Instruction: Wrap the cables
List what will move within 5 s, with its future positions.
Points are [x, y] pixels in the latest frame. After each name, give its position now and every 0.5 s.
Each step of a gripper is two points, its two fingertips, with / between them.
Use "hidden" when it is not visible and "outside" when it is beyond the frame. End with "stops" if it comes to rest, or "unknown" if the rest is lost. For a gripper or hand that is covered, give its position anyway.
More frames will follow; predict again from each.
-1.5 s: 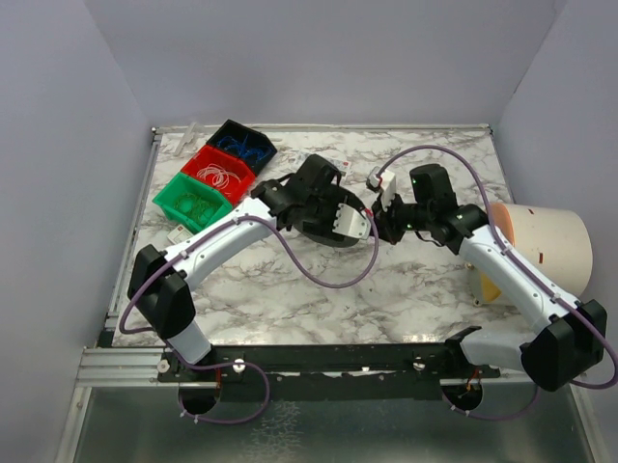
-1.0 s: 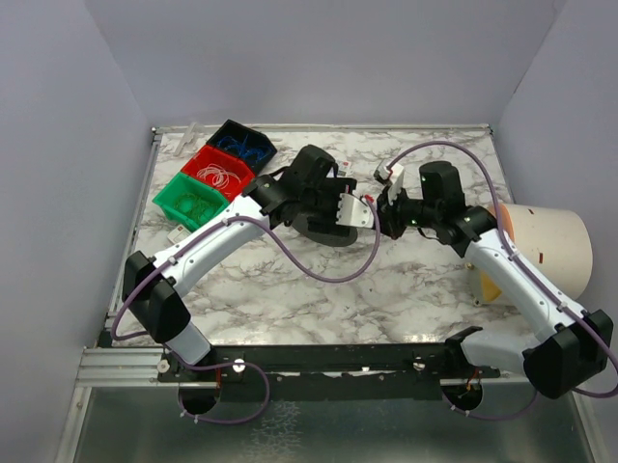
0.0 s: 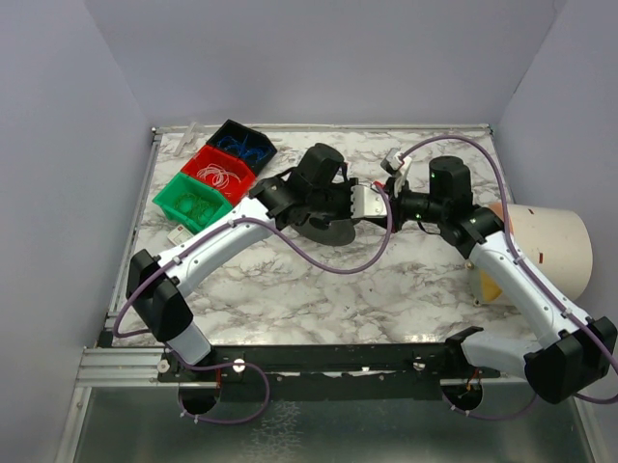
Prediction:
robot's left gripper: [358, 207]/[358, 210] [360, 202]/[361, 207] [361, 197]/[361, 198] [360, 192]/[363, 206] [361, 198]/[362, 203] [366, 206]/[366, 206] [366, 197]/[366, 197] [368, 196]/[368, 196] [362, 182]/[371, 206] [332, 169]/[337, 207] [324, 187]/[318, 222]
robot's right gripper: [361, 214]/[361, 214] [361, 213]/[361, 213] [364, 212]/[364, 212] [365, 210]/[365, 210] [366, 211]/[366, 211] [367, 213]/[367, 213] [368, 212]/[368, 212] [367, 211]/[375, 200] [373, 202]/[373, 202] [369, 209]/[369, 209] [369, 220]/[369, 220]

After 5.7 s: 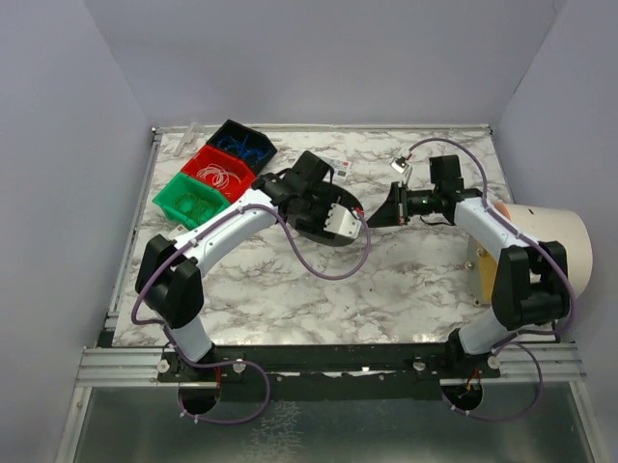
robot's left gripper: [327, 209]/[321, 227] [330, 218]/[326, 228] [331, 219]/[327, 229] [332, 219]/[328, 230] [333, 223]/[330, 229] [325, 236]/[325, 236] [326, 233]/[326, 233] [327, 227]/[327, 227] [330, 228]/[330, 228] [326, 234]/[326, 234] [334, 227]/[334, 227]
robot's right gripper: [365, 225]/[365, 225] [364, 227]/[364, 227] [363, 234]/[363, 234] [357, 238]/[357, 238] stops

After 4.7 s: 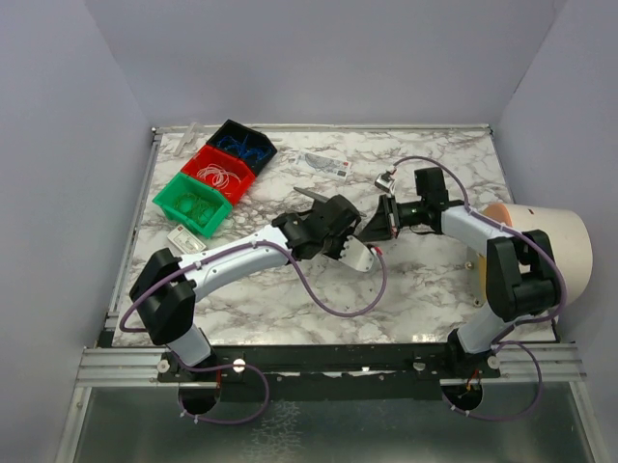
dark grey spool: [326, 216] [333, 214] [334, 214] [334, 214] [334, 214] [334, 214] [336, 212] [339, 208] [342, 207] [346, 205] [346, 203]
robot's left gripper: [328, 231]/[328, 231] [334, 229]/[334, 229] [338, 225]/[338, 225] [337, 228]/[337, 228] [338, 229]/[338, 229] [335, 231]/[335, 231] [341, 224]/[341, 224] [345, 221]/[345, 221] [349, 219]/[349, 219] [355, 218]/[355, 218] [357, 212]/[357, 212]
robot's right gripper: [356, 240]/[356, 240] [356, 239]/[356, 239] [356, 240]/[356, 240] [355, 237]/[355, 237] [359, 231]/[359, 231] [374, 218]/[374, 218] [372, 216]/[372, 216] [372, 207]/[372, 207] [373, 201]/[373, 201] stops

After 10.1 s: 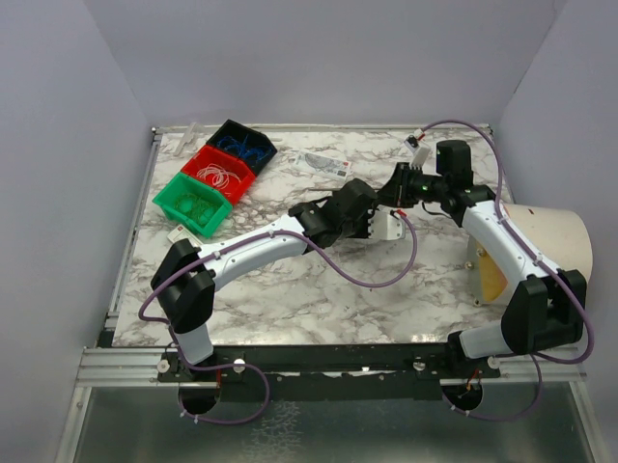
robot's right gripper: [371, 200]/[372, 200] [368, 205]/[368, 205] [366, 210]/[366, 210] [361, 213]/[364, 212] [363, 209]/[371, 205] [364, 217]/[379, 203] [375, 216]/[393, 199] [382, 225]/[397, 200] [370, 227]/[382, 195] [363, 225]/[376, 194] [367, 216]/[377, 194]

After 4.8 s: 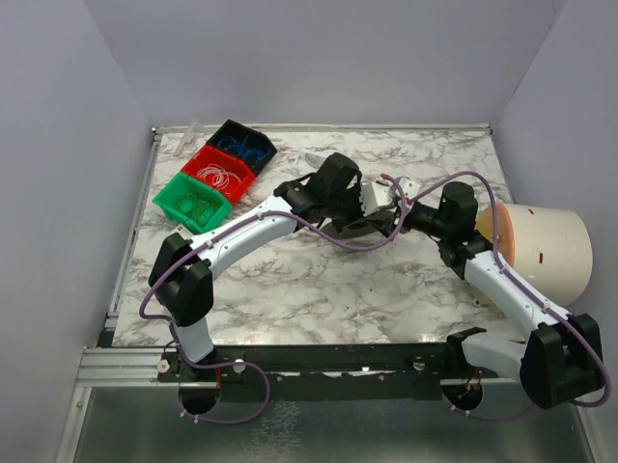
dark grey spool: [352, 214] [351, 213] [350, 215] [344, 232] [341, 238] [335, 237] [338, 236] [340, 235] [340, 234] [339, 235] [337, 230]
thin white cable: hidden hidden hidden hidden hidden hidden hidden hidden [340, 243] [337, 239] [336, 229]
robot's left gripper: [361, 221]/[361, 221] [360, 220]/[360, 220] [356, 224]/[356, 224] [345, 241]/[345, 241] [341, 250]/[341, 250] [338, 244]/[336, 246] [345, 224]/[336, 241] [334, 206]/[325, 241] [307, 197]/[323, 223] [315, 210]/[334, 226] [313, 199]/[333, 214]
robot's right gripper: [365, 219]/[377, 194] [369, 212]/[376, 197] [370, 217]/[371, 212] [368, 246]/[368, 232] [376, 244]/[375, 223] [373, 225]/[376, 212] [367, 237]/[369, 226] [366, 242]/[366, 230] [359, 251]/[359, 241] [350, 252]/[351, 243] [344, 247]/[345, 238]

